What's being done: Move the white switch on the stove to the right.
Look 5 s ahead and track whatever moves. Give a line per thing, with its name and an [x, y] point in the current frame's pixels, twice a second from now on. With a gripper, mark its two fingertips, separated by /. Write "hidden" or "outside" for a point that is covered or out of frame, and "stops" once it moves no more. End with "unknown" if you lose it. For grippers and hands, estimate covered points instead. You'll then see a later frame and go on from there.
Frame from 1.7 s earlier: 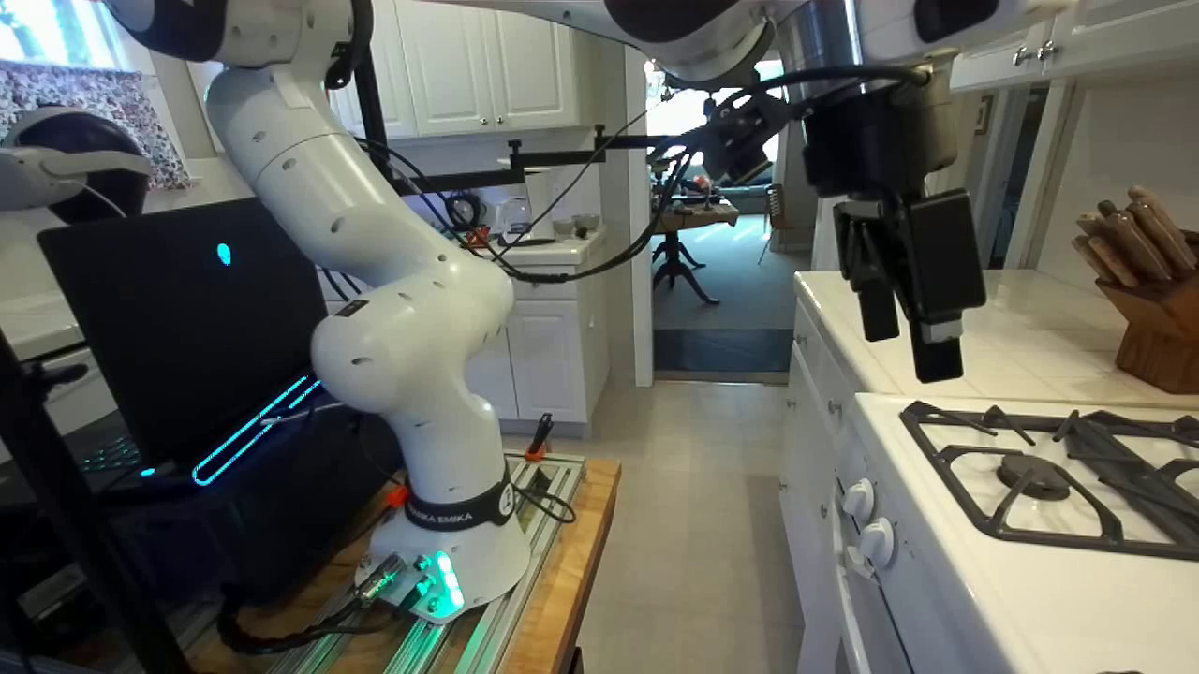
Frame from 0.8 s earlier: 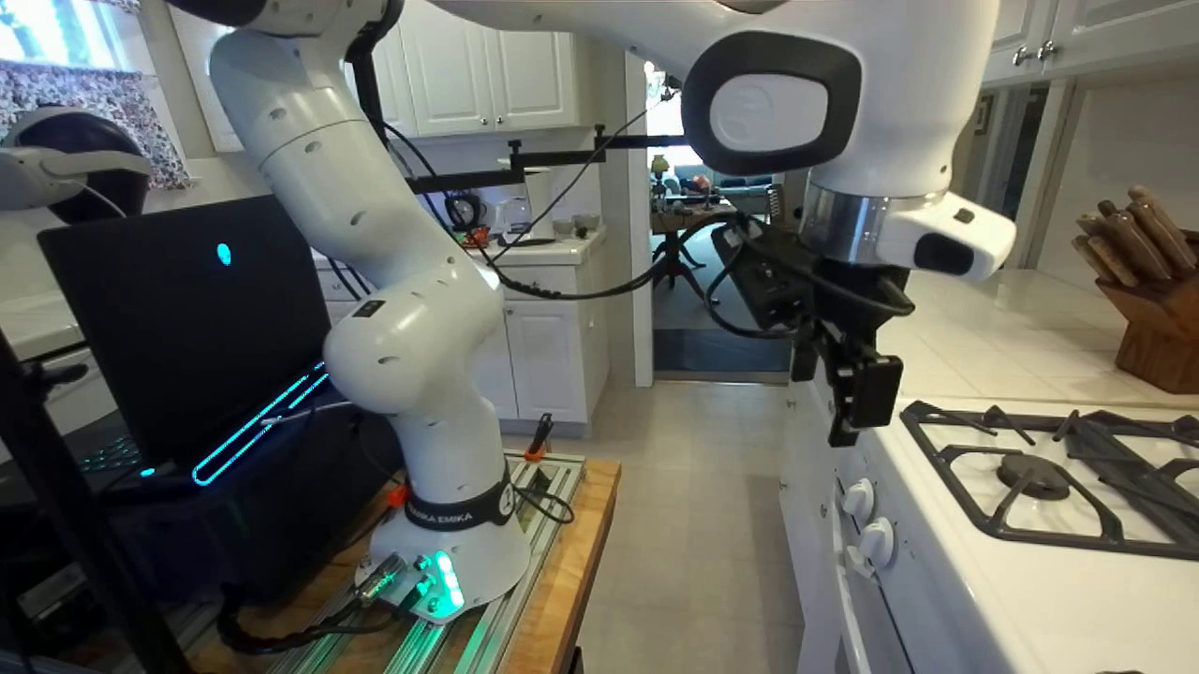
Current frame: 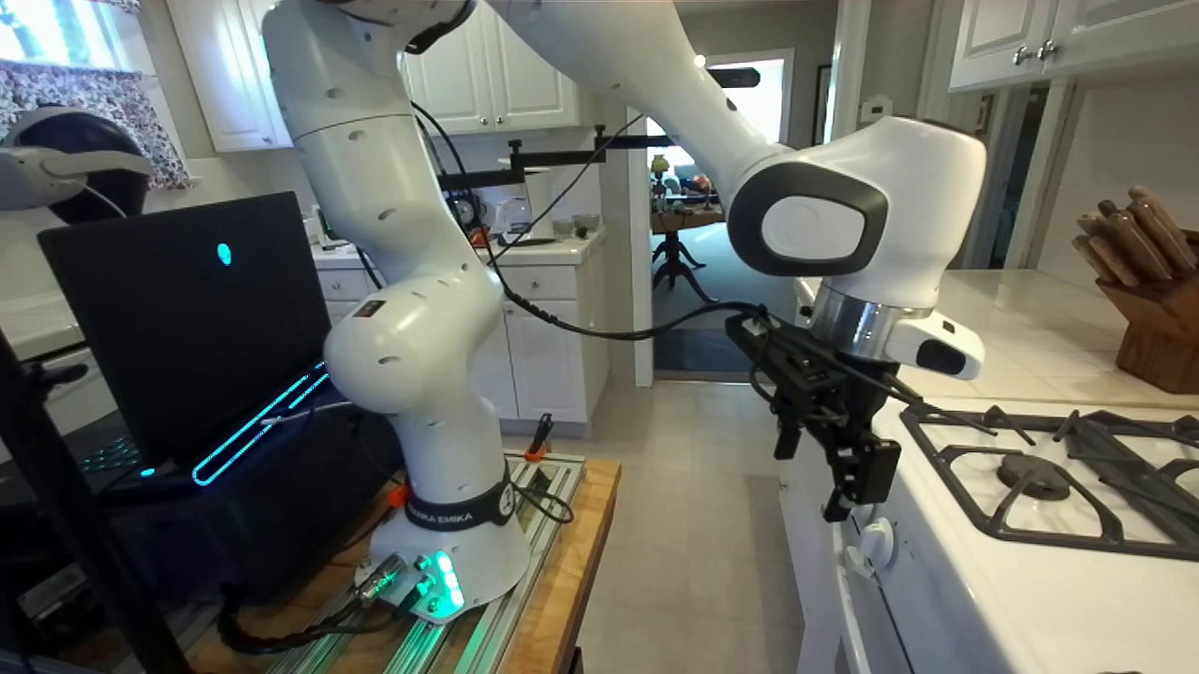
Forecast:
gripper: [833, 519]/[786, 462] [835, 518]/[787, 462] [839, 527]/[797, 473] [832, 544]/[795, 492] [835, 568]/[797, 517] [843, 580]/[806, 528] [845, 582]/[808, 529] [847, 586]/[814, 533] [857, 584]/[825, 532] [880, 567]/[850, 517] [877, 578]/[848, 528]

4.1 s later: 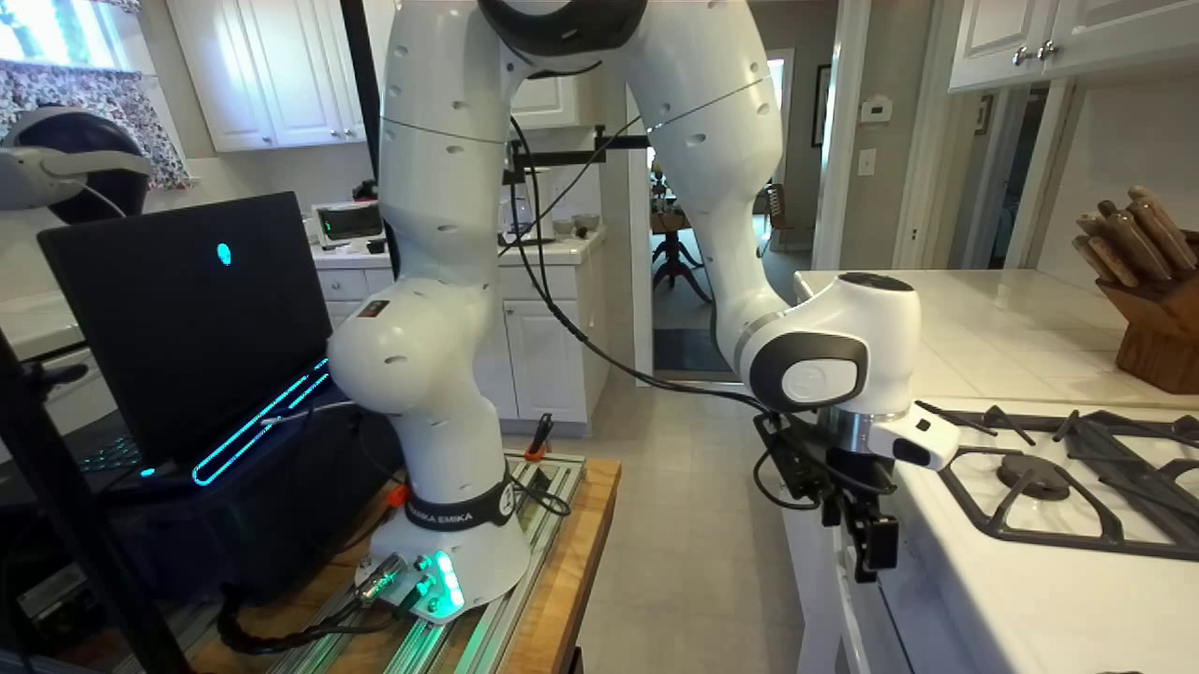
gripper: [864, 578]/[832, 527] [880, 569]/[850, 520] [876, 578]/[848, 528] [861, 582]/[839, 534] [860, 598]/[839, 552] [859, 599]/[841, 554] [858, 595]/[841, 555] [855, 587]/[842, 556] [860, 599]/[843, 557] [853, 596]/[843, 555] [865, 594]/[855, 552]

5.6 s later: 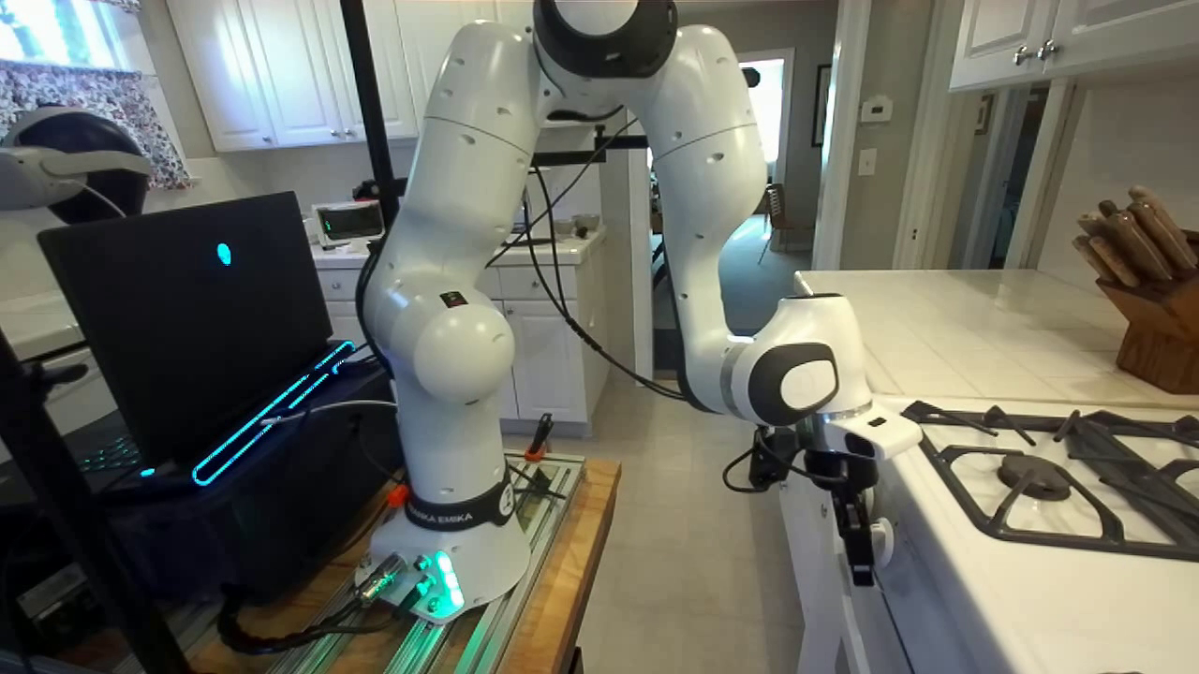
white stove lever switch: hidden hidden [858, 573] [862, 601] [867, 629] hidden hidden hidden hidden hidden hidden
gripper: [864, 581]/[857, 555] [862, 578]/[858, 558] [857, 583]/[854, 562] [837, 606]/[839, 585] [828, 627]/[833, 605] [824, 671]/[833, 647] outside outside outside/[863, 654] outside/[843, 641] outside/[830, 651]

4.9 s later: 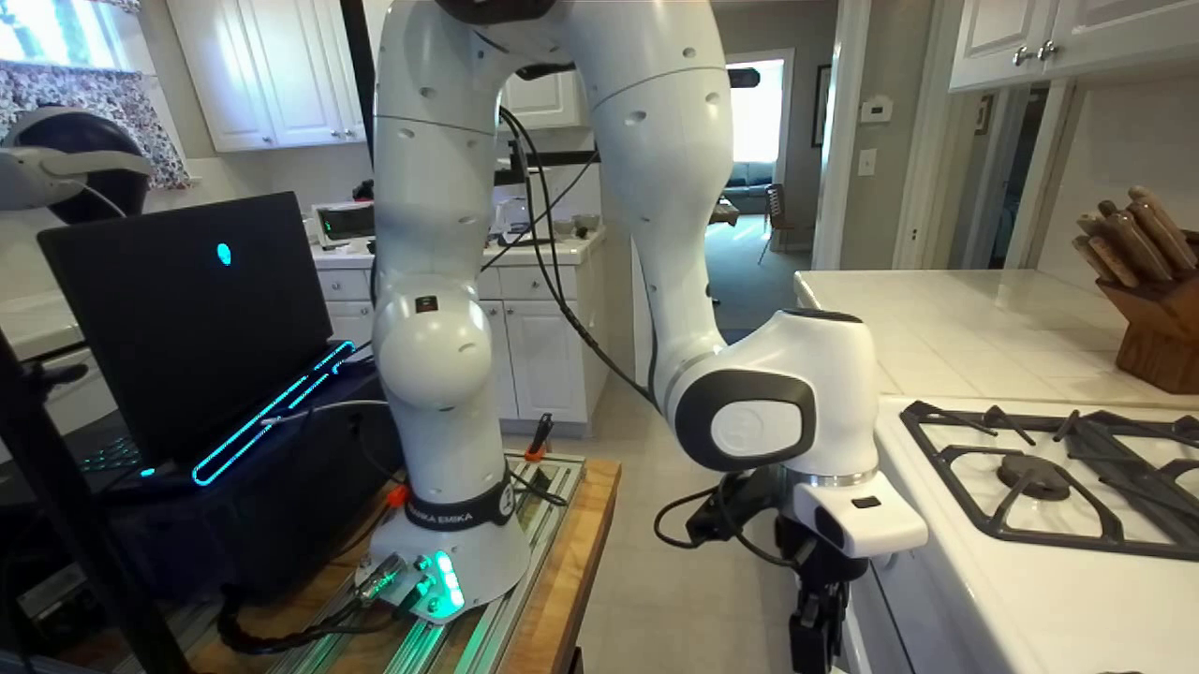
gripper: outside/[829, 652] outside/[830, 641] outside/[835, 645] outside/[851, 663] outside outside outside outside stops

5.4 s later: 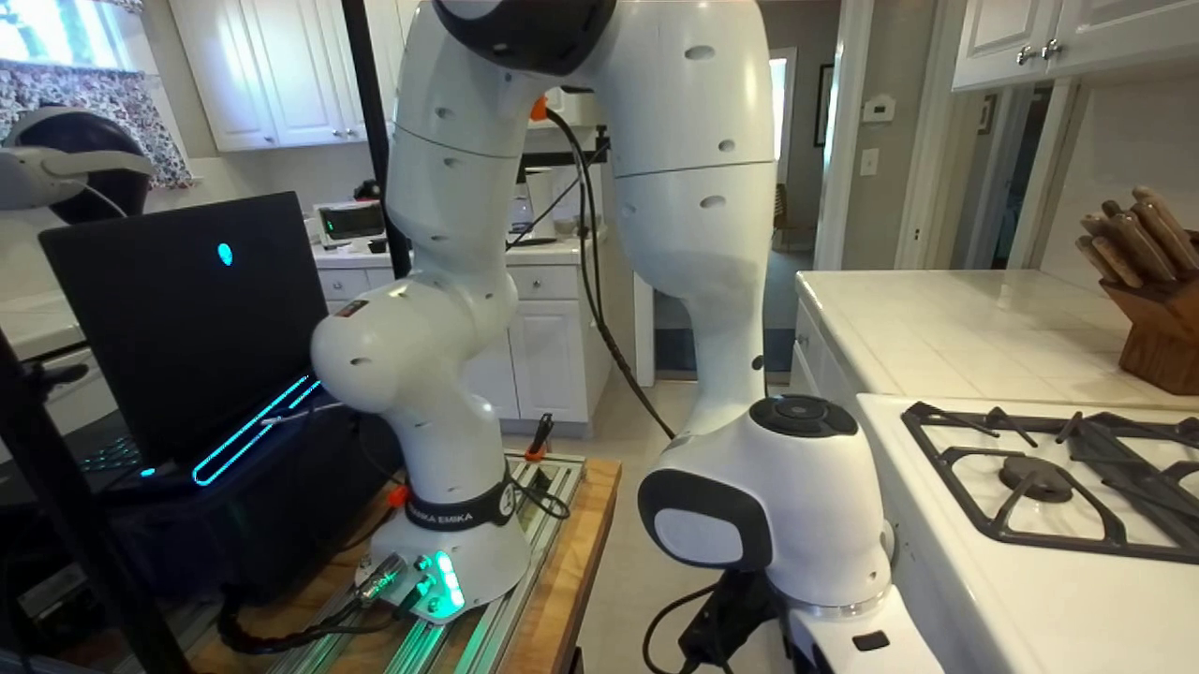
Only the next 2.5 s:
gripper: outside outside outside outside outside/[813, 633] [806, 652]/[803, 576]

